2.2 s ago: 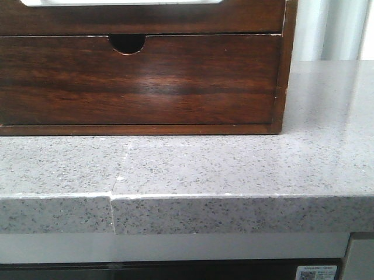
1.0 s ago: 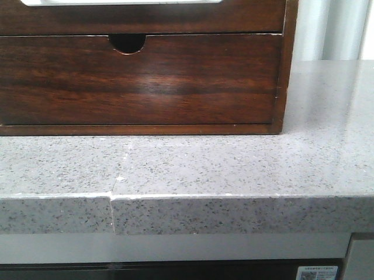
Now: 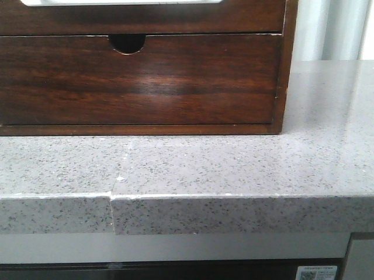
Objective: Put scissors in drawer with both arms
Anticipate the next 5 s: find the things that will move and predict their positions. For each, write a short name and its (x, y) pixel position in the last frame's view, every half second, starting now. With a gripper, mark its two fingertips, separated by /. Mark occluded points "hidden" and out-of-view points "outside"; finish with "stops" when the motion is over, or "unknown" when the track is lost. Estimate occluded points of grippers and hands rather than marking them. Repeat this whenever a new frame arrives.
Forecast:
dark wooden drawer with window: (141, 17) (141, 17) (141, 17) (141, 17) (141, 17) (141, 17) (142, 17) (144, 17) (150, 20) (158, 24) (167, 29)
left gripper: outside outside outside outside (12, 16)/(6, 8) (49, 13)/(41, 2) (52, 12)/(44, 2) (49, 6)/(43, 0) (32, 6)/(26, 0) outside outside

